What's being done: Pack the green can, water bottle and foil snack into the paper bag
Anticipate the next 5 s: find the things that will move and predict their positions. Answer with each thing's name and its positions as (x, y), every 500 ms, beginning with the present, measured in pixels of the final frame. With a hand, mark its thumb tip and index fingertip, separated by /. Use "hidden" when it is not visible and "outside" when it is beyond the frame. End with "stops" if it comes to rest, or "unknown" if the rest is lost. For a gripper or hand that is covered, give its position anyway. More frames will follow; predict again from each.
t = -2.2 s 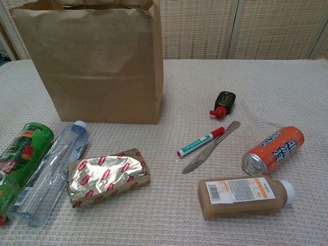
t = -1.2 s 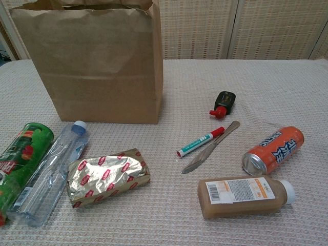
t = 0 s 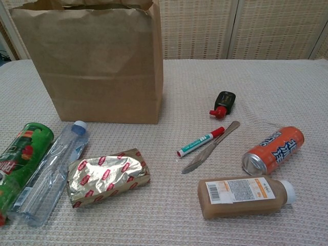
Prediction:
five-fingered robot hand: outside outside outside outside (79, 15)/(100, 5) (94, 8)/(108, 2) outside outside outside (0, 161)/(11, 135) (0, 173)/(20, 148)

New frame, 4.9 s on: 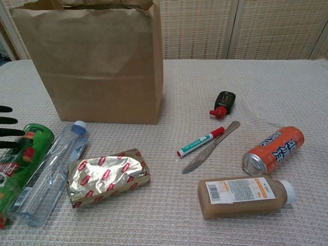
green chip can: (18, 170) (19, 171) (19, 171) (14, 152) (8, 124) hidden (84, 2) hidden hidden hidden hidden
clear water bottle: (49, 176) (50, 176) (53, 175) stops
five-fingered robot hand: (0, 172)/(19, 146) (0, 183)/(27, 163) (0, 190)/(32, 180) (0, 166)/(29, 158) (0, 134)/(26, 126) outside outside outside (77, 2)/(95, 0) outside (5, 106)/(30, 97)

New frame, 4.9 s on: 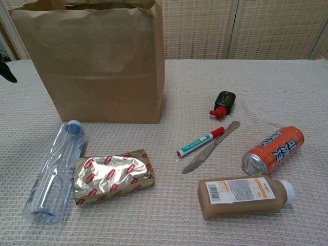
clear water bottle: (55, 175) (56, 175) (59, 174) (59, 173) (34, 162) (9, 97) hidden (29, 13) (78, 2) (97, 4) hidden
five-fingered robot hand: (0, 90)/(16, 81) (27, 156)/(76, 147) (53, 154)/(99, 153) (59, 155)/(101, 156) (38, 145)/(67, 144) outside outside outside outside (97, 17)/(110, 1) outside

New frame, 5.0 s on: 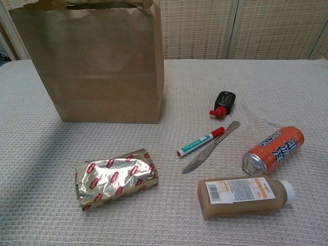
gold foil snack: (116, 179) (116, 179) (116, 179) (116, 179) (116, 179) (128, 178) (138, 176) (113, 167) (52, 131) hidden (18, 2)
five-fingered robot hand: outside outside (0, 125)/(25, 103) (12, 187)/(69, 162) (67, 192)/(118, 172) (93, 193)/(144, 166) (105, 194)/(153, 172) (85, 180)/(127, 165) (31, 136)/(61, 127) outside outside

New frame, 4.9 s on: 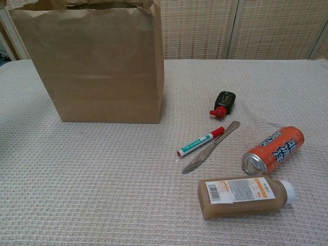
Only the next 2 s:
gold foil snack: (1, 3) (86, 2) hidden hidden hidden
five-fingered robot hand: outside (45, 2)/(87, 0) (119, 10)/(128, 0) outside outside

